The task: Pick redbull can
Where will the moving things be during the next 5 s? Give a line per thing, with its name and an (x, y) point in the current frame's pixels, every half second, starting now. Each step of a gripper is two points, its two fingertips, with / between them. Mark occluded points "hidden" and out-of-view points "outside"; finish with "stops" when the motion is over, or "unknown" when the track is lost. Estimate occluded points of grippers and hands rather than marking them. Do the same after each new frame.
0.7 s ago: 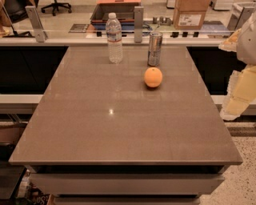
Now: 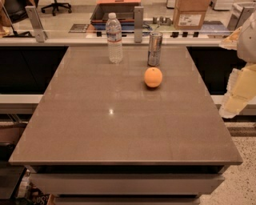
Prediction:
robot gripper: (226, 115)/(221, 45) (212, 105)/(221, 46) (199, 94)/(222, 46) (183, 86)/(219, 48) (172, 76)/(214, 44) (167, 66)/(214, 36) (166, 60)/(215, 31) (164, 55)/(216, 26) (159, 50)/(209, 23) (151, 48)/(197, 24) (145, 48)/(189, 28)

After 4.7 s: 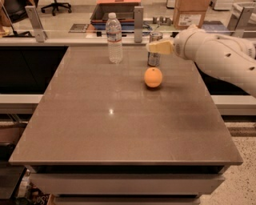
silver and blue Red Bull can: (155, 49) (155, 49) (155, 49) (155, 49) (155, 49) (154, 49) (154, 48) (153, 49) (153, 47) (154, 39) (156, 30)
robot gripper: (148, 48)/(192, 26) (144, 49)/(187, 30) (140, 50)/(181, 33) (139, 50)/(175, 36) (141, 47)/(169, 35) (144, 45)/(163, 35) (145, 43)/(158, 35) (145, 43)/(158, 35) (144, 40)/(157, 33) (145, 31)/(159, 24) (145, 22)/(161, 14)

